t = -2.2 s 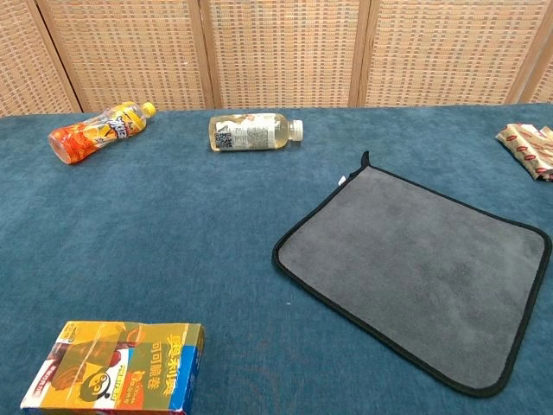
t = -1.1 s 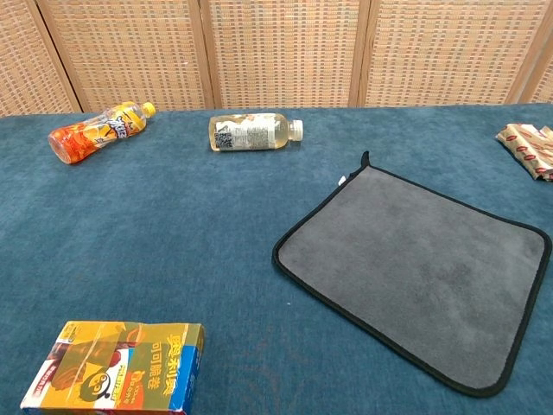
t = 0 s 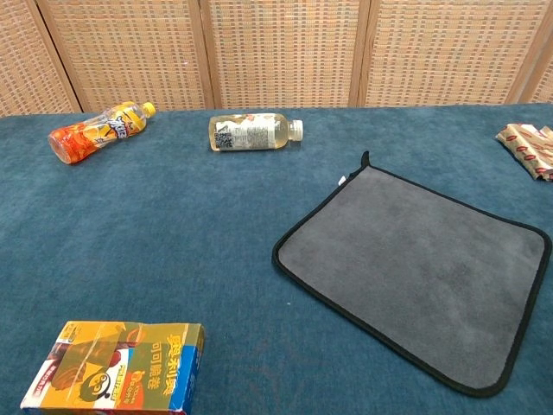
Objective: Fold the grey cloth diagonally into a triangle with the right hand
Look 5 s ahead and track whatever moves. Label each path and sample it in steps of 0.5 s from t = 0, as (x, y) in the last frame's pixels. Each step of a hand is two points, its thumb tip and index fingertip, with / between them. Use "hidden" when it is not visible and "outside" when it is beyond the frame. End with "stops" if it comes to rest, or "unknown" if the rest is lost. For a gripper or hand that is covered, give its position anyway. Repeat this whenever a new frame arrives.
five-fingered robot hand: outside (551, 406)/(488, 288) (528, 410)/(465, 273) (508, 409)/(447, 266) (492, 408)/(435, 270) (479, 408)/(425, 274) (473, 405)/(425, 274) (465, 384)/(423, 271) (469, 362)/(428, 276) (477, 362)/(446, 303) (478, 356)/(469, 329)

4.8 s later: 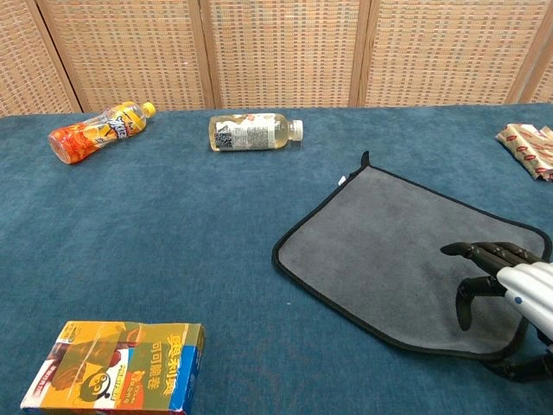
grey and green cloth: (417, 265) (416, 263) (416, 262) (413, 258) (409, 251) (405, 244) (400, 238) (398, 233) (398, 227) (397, 220) (397, 216)
five-fingered robot hand: (480, 359)/(465, 328) (476, 352)/(474, 330) (473, 348)/(476, 331) (464, 323)/(470, 311) (446, 285)/(452, 272) (425, 240)/(429, 224) (404, 213)/(406, 196) (389, 200)/(389, 183) (383, 187)/(384, 171) (378, 175)/(378, 160) (379, 169)/(378, 154)

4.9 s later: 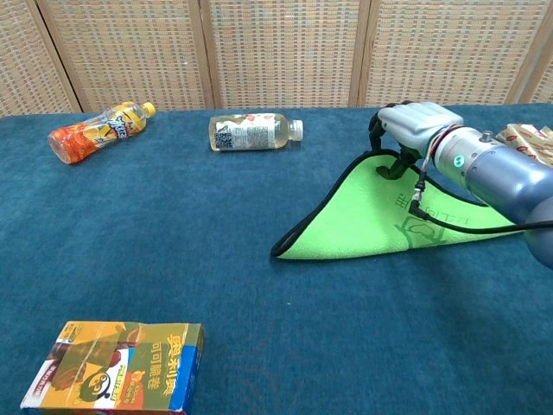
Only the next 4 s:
five-fingered robot hand: (378, 169)/(378, 155) (381, 167)/(381, 153) (390, 165)/(389, 150) (391, 165)/(390, 150) (390, 164)/(389, 149) (388, 164)/(388, 149) (391, 175)/(372, 131) (398, 165)/(374, 99) (459, 173)/(428, 87)

